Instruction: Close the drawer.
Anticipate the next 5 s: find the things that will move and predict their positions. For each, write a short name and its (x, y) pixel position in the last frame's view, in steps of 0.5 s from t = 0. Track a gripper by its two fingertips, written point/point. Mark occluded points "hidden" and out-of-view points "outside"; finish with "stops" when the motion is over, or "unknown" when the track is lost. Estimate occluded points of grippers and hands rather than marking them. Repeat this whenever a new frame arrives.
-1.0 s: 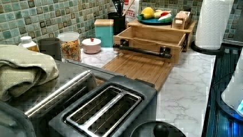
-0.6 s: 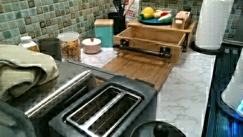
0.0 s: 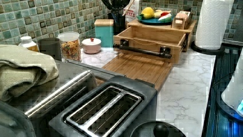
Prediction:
wooden drawer with black handle: (150, 44) (150, 44) (150, 44) (150, 44) (150, 44) (150, 43) (152, 42) (155, 39) (158, 35) stops
black robot gripper: (117, 25)/(119, 23) (119, 39)/(121, 38) (123, 50)/(124, 49) (127, 56)/(128, 55) (132, 58)/(133, 57) (136, 57)/(137, 55) (139, 54)/(140, 53) (144, 49)/(145, 48) (149, 43)/(151, 42) stops

